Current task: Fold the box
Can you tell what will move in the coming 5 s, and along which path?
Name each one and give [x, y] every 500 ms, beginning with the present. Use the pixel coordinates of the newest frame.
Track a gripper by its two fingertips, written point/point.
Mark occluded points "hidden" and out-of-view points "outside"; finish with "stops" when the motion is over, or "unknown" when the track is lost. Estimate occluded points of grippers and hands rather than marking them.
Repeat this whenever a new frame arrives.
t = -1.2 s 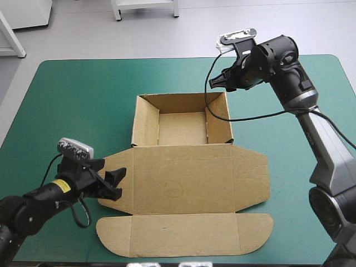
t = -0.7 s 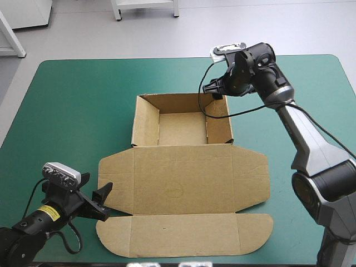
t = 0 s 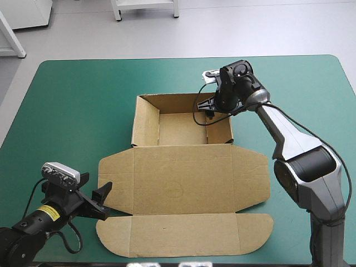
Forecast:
open cardboard box: [184, 177] [185, 178] [210, 169] [248, 152] [288, 144] [312, 145] stops
left gripper: [88, 173]/[111, 182] [88, 173]/[111, 182] [88, 173]/[111, 182] [90, 174]/[110, 182] [91, 175]/[108, 181] [91, 175]/[108, 181] [91, 175]/[108, 181] [91, 175]/[108, 181] [92, 172]/[106, 178] [92, 170]/[106, 176] [92, 170]/[106, 175]
right gripper: [210, 117]/[230, 116] [222, 119]/[227, 119] [244, 113]/[249, 112] [295, 109]/[300, 109] [352, 117]/[355, 119] outside outside outside [291, 62]/[307, 51] [266, 117]/[280, 108] [245, 160]/[258, 152]

